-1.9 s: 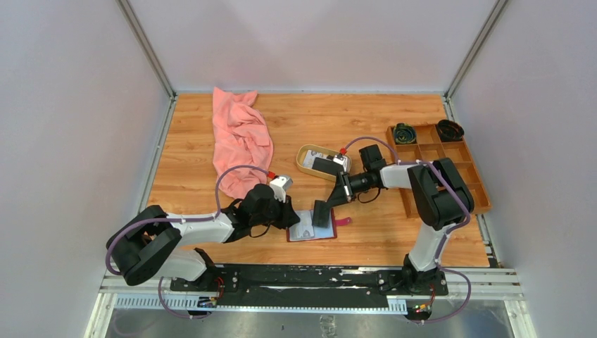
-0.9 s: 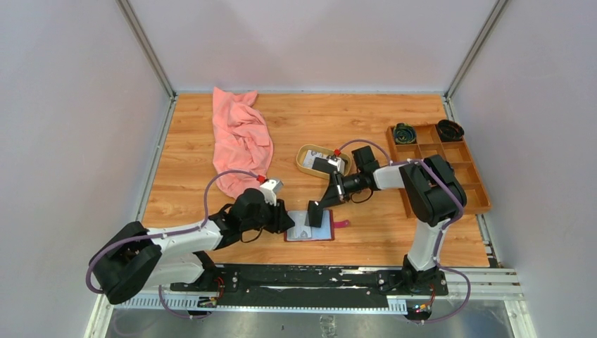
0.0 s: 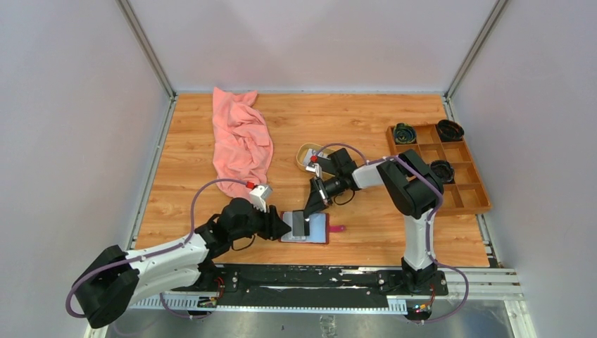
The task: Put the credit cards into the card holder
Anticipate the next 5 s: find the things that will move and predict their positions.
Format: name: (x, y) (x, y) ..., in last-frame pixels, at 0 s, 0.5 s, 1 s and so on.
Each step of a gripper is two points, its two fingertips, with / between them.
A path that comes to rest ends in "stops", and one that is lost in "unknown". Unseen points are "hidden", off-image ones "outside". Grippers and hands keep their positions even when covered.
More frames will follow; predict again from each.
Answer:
black credit card: (300, 223) (299, 226) (300, 231) (299, 234) (297, 234) stops
robot's right gripper: (303, 215)/(303, 215) (301, 218)/(302, 219) (303, 223)/(303, 223) (300, 226)/(300, 227) (295, 226)/(296, 227) (295, 223)/(299, 224) (299, 223)/(304, 219) (306, 217)/(306, 216) (309, 229)/(309, 229) (304, 235)/(304, 234) (303, 235)/(303, 233)

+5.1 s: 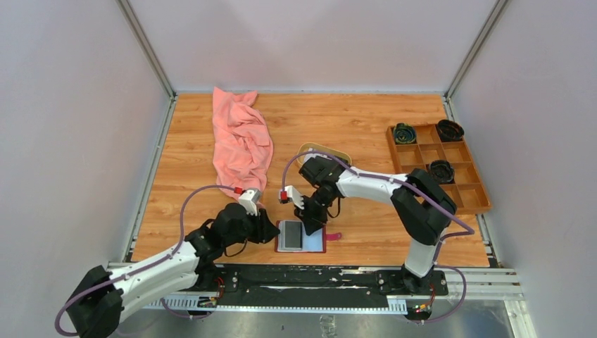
robot's left gripper: (272, 228)/(279, 229) (262, 224)/(281, 227) (270, 233)/(287, 233) (271, 235)/(288, 233) (274, 239)/(288, 234) (275, 240)/(288, 234) (275, 240)/(287, 235) (275, 240)/(287, 235) (275, 240)/(287, 235) (276, 240)/(287, 234) (280, 236)/(292, 230)
robot's right gripper: (307, 234)/(307, 232) (320, 236)/(320, 235) (321, 235)/(320, 232) (319, 224)/(319, 220) (312, 230)/(312, 228) (313, 225)/(314, 219) (333, 217)/(336, 209) (334, 222)/(335, 221) (327, 219)/(327, 219) (323, 220)/(323, 220) (318, 216)/(318, 216)

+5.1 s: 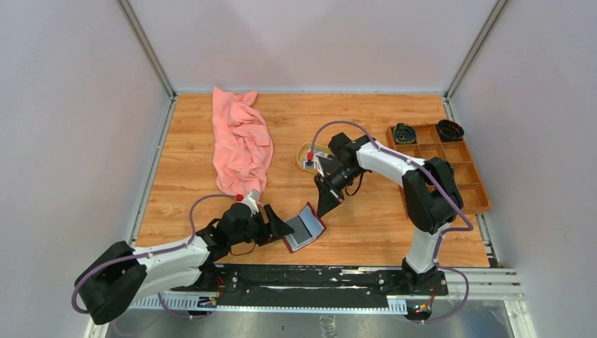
black credit card: (298, 230) (310, 221) (319, 218) hidden hidden hidden hidden hidden hidden hidden hidden
red card holder: (303, 228) (313, 220) (321, 217) (320, 219) (318, 219) (315, 221) (315, 220) (314, 219) (311, 226) stops
robot's left gripper: (282, 235)/(293, 229) (297, 223)/(307, 218) (314, 213)/(320, 209) (314, 211)/(317, 207) (286, 213)/(292, 213) (276, 223)/(285, 223) (276, 222)/(285, 223) (276, 223)/(286, 224) (284, 217)/(294, 217) (295, 215)/(303, 215) (290, 215)/(299, 215)
robot's right gripper: (317, 216)/(317, 216) (317, 213)/(317, 213) (318, 212)/(318, 212) (318, 212)/(318, 212) (311, 223)/(311, 223) (305, 237)/(305, 230) (315, 211)/(315, 204) (319, 215)/(322, 207) (313, 224)/(317, 216) stops

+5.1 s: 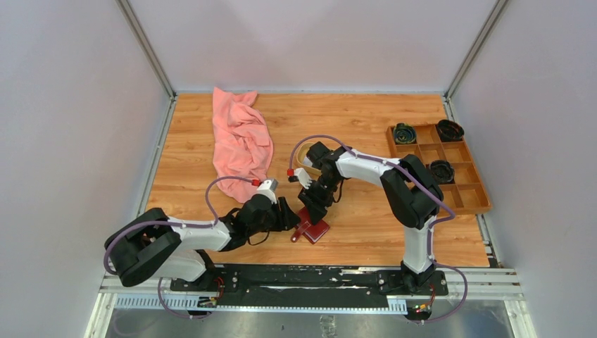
red card holder: (311, 226) (312, 227) (312, 227) (311, 228) (309, 230) (308, 232) (314, 215) (338, 183) (343, 197) (346, 212) (347, 213)
robot's left gripper: (291, 218)/(300, 218) (298, 216)/(298, 216) (298, 219)/(298, 219) (296, 221)/(296, 221) (296, 222)/(296, 222) (294, 223)/(294, 223) (281, 215)/(292, 217) (268, 211)/(282, 215) (266, 213)/(281, 217) (267, 213)/(281, 217) (274, 209)/(292, 218)
robot's right gripper: (313, 224)/(316, 216) (313, 223)/(317, 215) (316, 203)/(322, 185) (315, 220)/(321, 214) (312, 230)/(318, 229) (312, 234)/(314, 234) (316, 220)/(318, 218) (344, 187)/(346, 183) (363, 199)/(364, 194) (354, 228)/(354, 208) (353, 213)/(358, 196)

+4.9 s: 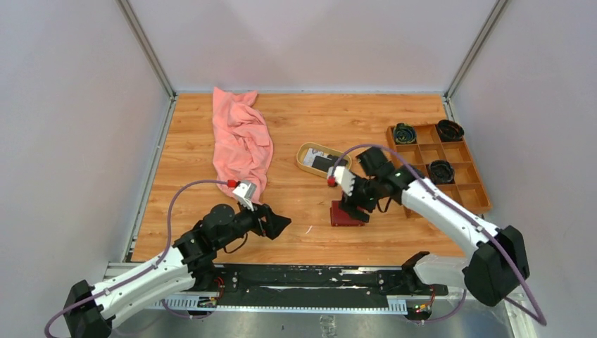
red card holder: (347, 213) (347, 213) (346, 215) (345, 216) (344, 216) (334, 219) stops
robot's left gripper: (272, 209)/(290, 218) (300, 198)/(316, 208) (309, 196)/(323, 203) (318, 197)/(330, 201) (328, 198)/(337, 200) (320, 200)/(329, 201) (317, 197)/(325, 197) (327, 193)/(332, 193) (333, 194)/(336, 194) stops
robot's right gripper: (351, 218)/(356, 199) (354, 207)/(356, 206) (346, 218)/(347, 217) (353, 204)/(358, 197) (355, 213)/(360, 210) (344, 222)/(347, 219) (344, 223)/(347, 219) (349, 215)/(353, 209) stops

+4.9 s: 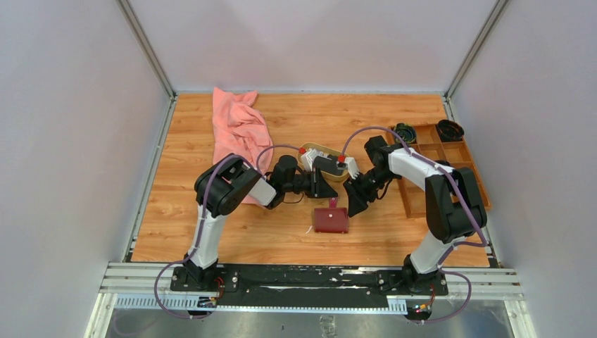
robot's left gripper: (336, 194)/(337, 194) (336, 195)/(337, 195) (334, 195)/(336, 195) (334, 195)/(335, 195) (335, 194)/(335, 194) (331, 193)/(331, 193) (327, 200)/(327, 200) (323, 202)/(323, 202) (322, 205)/(322, 205) (325, 211)/(325, 211) (326, 212)/(326, 212)
robot's right gripper: (349, 215)/(353, 209) (349, 215)/(353, 209) (349, 215)/(353, 209) (349, 215)/(353, 210) (349, 215)/(353, 210) (345, 215)/(346, 214) (340, 221)/(340, 221) (332, 212)/(333, 212) stops

